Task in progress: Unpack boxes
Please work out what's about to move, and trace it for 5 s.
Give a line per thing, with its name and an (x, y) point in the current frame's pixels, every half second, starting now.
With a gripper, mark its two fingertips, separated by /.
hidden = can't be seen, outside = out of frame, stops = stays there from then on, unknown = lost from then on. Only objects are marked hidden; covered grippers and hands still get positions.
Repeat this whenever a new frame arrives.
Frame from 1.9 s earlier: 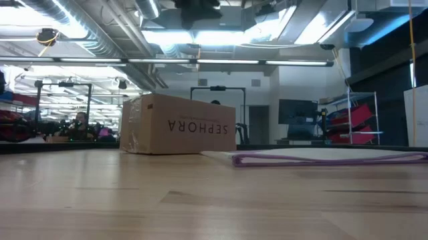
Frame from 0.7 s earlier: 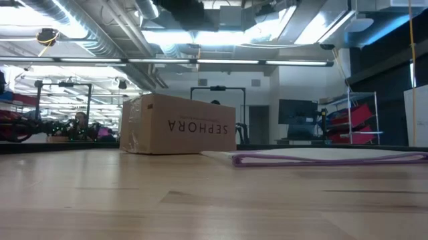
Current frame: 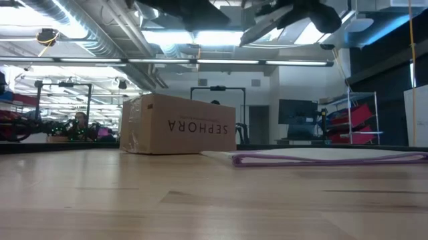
gray utility knife: (265, 25) (252, 23) (245, 22) (245, 22) (243, 16) (241, 15) (243, 20) (246, 26) (251, 22) (255, 17) (255, 14)
robot's left gripper: (228, 26)/(230, 22) (242, 34)/(244, 30) (245, 23)/(246, 18) (245, 22)/(246, 20) (244, 27)/(245, 21) (244, 26)/(245, 23) (239, 35)/(240, 34) (235, 35)/(235, 36) (239, 25)/(239, 27) (239, 24)/(239, 26) (241, 20)/(241, 21)
robot's right gripper: (276, 26)/(272, 18) (261, 21)/(258, 12) (258, 25)/(254, 17) (258, 26)/(255, 18) (256, 22)/(253, 13) (257, 23)/(254, 14) (254, 22)/(254, 11) outside/(244, 5) (240, 14)/(242, 14) (244, 20)/(244, 19) (240, 15)/(240, 14)

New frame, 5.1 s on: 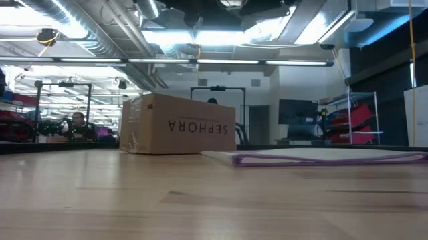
gray utility knife: (255, 14) (256, 19) (257, 23) (259, 26) (261, 26) (263, 26) (263, 26) (263, 31) stops
robot's left gripper: (241, 19)/(241, 21) (241, 20)/(241, 21) (239, 20)/(240, 24) (232, 37)/(232, 40) (235, 32)/(235, 34) (237, 28)/(237, 29) (238, 28)/(238, 28) (237, 29)/(237, 29) (236, 32)/(236, 33) stops
robot's right gripper: (239, 14)/(240, 13) (237, 18)/(237, 17) (241, 22)/(241, 21) (248, 25)/(248, 25) (249, 27)/(249, 26) (249, 27)/(249, 26) (248, 27)/(247, 25) (242, 39)/(242, 35) (237, 50)/(237, 47) (236, 48)/(236, 47) (235, 44)/(235, 43)

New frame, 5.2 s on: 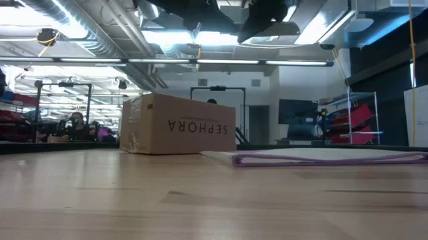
brown Sephora cardboard box: (178, 125) (178, 125) (178, 125) (178, 125) (176, 123) (169, 121) (165, 119) (165, 119) (165, 119) (167, 119) (179, 120)
white and purple padded mailer: (320, 157) (320, 157) (320, 157) (320, 157) (328, 161) (337, 164) (338, 164) (338, 164) (338, 164) (338, 164) (342, 164)
gray utility knife: (263, 29) (275, 40) (293, 66) (301, 71) (302, 71) (306, 58) (312, 21) (330, 23) (313, 40) (297, 55) (290, 58)
robot's left gripper: (238, 30)/(238, 31) (237, 28)/(238, 31) (214, 69)/(214, 69) (184, 107)/(191, 105) (197, 109)/(202, 104) (212, 105)/(211, 93) (217, 73)/(211, 70) (183, 34)/(175, 17) (178, 69)/(169, 58) (181, 83)/(175, 73) (197, 97)/(193, 92)
robot's right gripper: (238, 40)/(238, 39) (255, 56)/(255, 56) (271, 78)/(272, 78) (279, 81)/(281, 81) (281, 83)/(281, 83) (282, 67)/(282, 70) (265, 26)/(266, 32) (282, 43)/(284, 49) (258, 58)/(261, 65) (246, 70)/(249, 76) (250, 80)/(252, 85)

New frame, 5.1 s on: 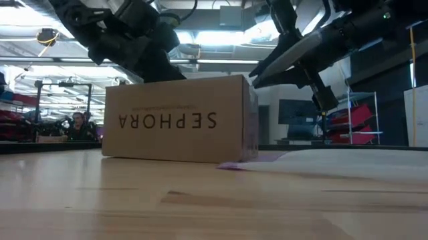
gray utility knife: (288, 59) (292, 58) (295, 61) (297, 58) (292, 61) stops
robot's right gripper: (251, 79)/(254, 85) (256, 83)/(258, 88) (254, 81)/(257, 87) (261, 79)/(264, 84) (256, 79)/(259, 84) (256, 82)/(258, 87) stops

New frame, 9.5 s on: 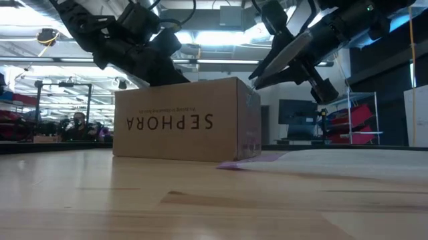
brown Sephora cardboard box: (188, 121) (187, 120) (186, 120) (184, 120) (183, 120) (183, 120) (183, 121) (181, 122) (179, 122) (176, 123) (175, 123)
gray utility knife: (284, 58) (286, 58) (287, 58) (287, 57) (286, 56) (292, 54) (295, 52) (293, 53) (290, 56) (287, 56) (285, 56)
robot's left gripper: (201, 101)/(199, 99) (203, 92)/(199, 89) (200, 64)/(191, 57) (192, 70)/(174, 75) (218, 73)/(206, 83) (226, 82)/(216, 93) (233, 80)/(226, 91) (227, 87)/(221, 97) (220, 92)/(215, 99) (219, 89)/(213, 98) (200, 95)/(190, 109)
robot's right gripper: (251, 80)/(254, 85) (251, 81)/(255, 86) (252, 81)/(255, 86) (251, 81)/(255, 86) (249, 78)/(253, 83) (253, 80)/(256, 85) (264, 74)/(267, 79) (260, 77)/(263, 81) (256, 77)/(259, 81) (253, 75)/(256, 79) (253, 74)/(256, 78)

